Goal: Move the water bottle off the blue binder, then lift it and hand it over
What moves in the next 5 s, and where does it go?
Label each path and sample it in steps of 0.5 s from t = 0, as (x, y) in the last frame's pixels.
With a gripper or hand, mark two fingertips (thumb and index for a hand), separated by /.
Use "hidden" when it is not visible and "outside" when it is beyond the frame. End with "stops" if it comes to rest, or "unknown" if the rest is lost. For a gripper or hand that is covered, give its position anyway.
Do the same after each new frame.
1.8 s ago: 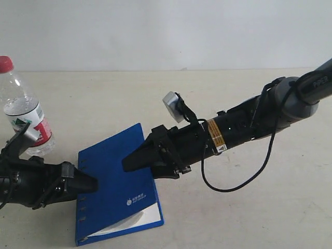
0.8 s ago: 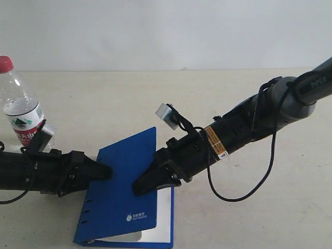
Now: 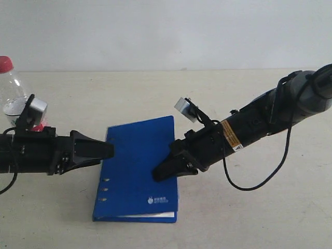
blue ring binder: (139, 171) (140, 166) (143, 164) (144, 167) (146, 161) (148, 154) (148, 159) (142, 160) (114, 164) (103, 150) (43, 110)
robot's left gripper: (103, 159)/(115, 152) (126, 158)/(134, 159) (101, 160)/(115, 159) (107, 183)/(119, 181) (109, 167)/(120, 166) (112, 156)/(122, 153) (111, 157)/(121, 154) (111, 157)/(121, 153) (110, 157)/(120, 153) (117, 149)/(120, 147) (80, 135)/(86, 140)
robot's right gripper: (156, 177)/(156, 177) (156, 169)/(156, 169) (161, 153)/(161, 153) (162, 150)/(162, 150) (158, 140)/(158, 140) (172, 144)/(183, 143) (191, 139)/(200, 140) (182, 154)/(182, 154) (152, 166)/(152, 166) (160, 163)/(161, 163) (190, 76)/(190, 76)

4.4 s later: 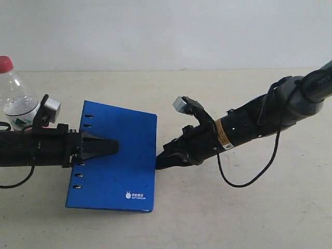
blue ring binder: (115, 158) (55, 118) (9, 97) (20, 95) (61, 45) (88, 20) (91, 16) (84, 15) (82, 13) (108, 0) (100, 0)
human hand: outside outside (45, 37)/(64, 53) (8, 70)/(5, 94) outside outside outside outside outside outside outside
robot's left gripper: (115, 151)/(119, 148) (102, 145)/(106, 147) outside outside outside outside outside outside outside outside outside
robot's right gripper: (153, 165)/(153, 165) (187, 90)/(187, 90) (188, 51)/(188, 51) (185, 33)/(185, 33) (183, 34)/(183, 34) (176, 38)/(176, 38) (173, 13)/(173, 13) outside outside outside outside

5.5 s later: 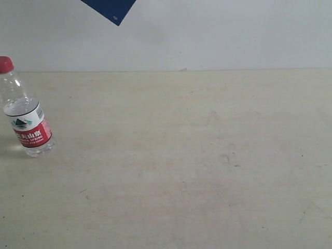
blue ring binder: (101, 0) (93, 0) (102, 31) (108, 30) (115, 37) (100, 52) (86, 66) (86, 66) (88, 72) (89, 74) (85, 73)
human hand: outside outside outside outside outside outside (70, 10)/(55, 9) (73, 11)/(59, 11) (76, 16)/(63, 15) (73, 19)/(62, 20) (69, 20)/(60, 21)

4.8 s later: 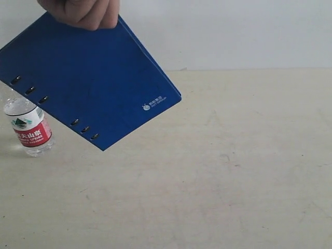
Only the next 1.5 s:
blue ring binder: (87, 72) (81, 75) (83, 78) (83, 79)
human hand: (72, 19)/(62, 19) (66, 23)/(57, 24) (67, 26)/(59, 26) (66, 27)/(58, 27)

